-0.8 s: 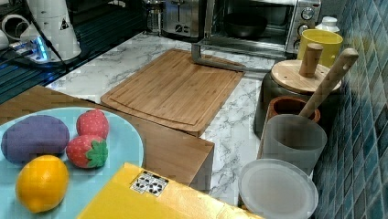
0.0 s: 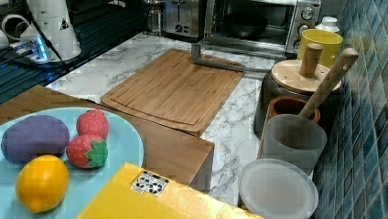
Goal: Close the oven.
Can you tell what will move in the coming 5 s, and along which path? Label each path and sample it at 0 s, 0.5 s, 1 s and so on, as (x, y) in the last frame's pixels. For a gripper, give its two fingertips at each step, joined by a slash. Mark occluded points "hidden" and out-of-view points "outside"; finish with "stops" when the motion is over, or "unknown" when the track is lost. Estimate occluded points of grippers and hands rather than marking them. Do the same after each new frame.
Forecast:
toaster oven door: (238, 58) (238, 58) (238, 58) (238, 58) (238, 58) (238, 58) (238, 58) (238, 58) (238, 57) (238, 55) (240, 46)
robot gripper: outside outside (217, 40)/(230, 40) (215, 53)/(229, 52) (213, 74)/(228, 72) (219, 70)/(232, 69) (223, 67)/(235, 67) (224, 66)/(233, 67) (224, 66)/(231, 66) (226, 63)/(230, 63) (229, 49)/(234, 49)

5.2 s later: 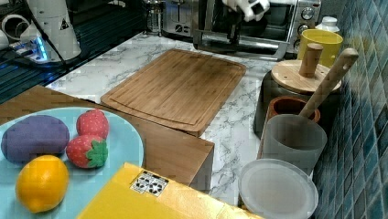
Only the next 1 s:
toaster oven door: (241, 42) (243, 35) (245, 28)
robot gripper: (230, 43)/(235, 44) (234, 35)/(239, 35) (238, 27)/(243, 27)

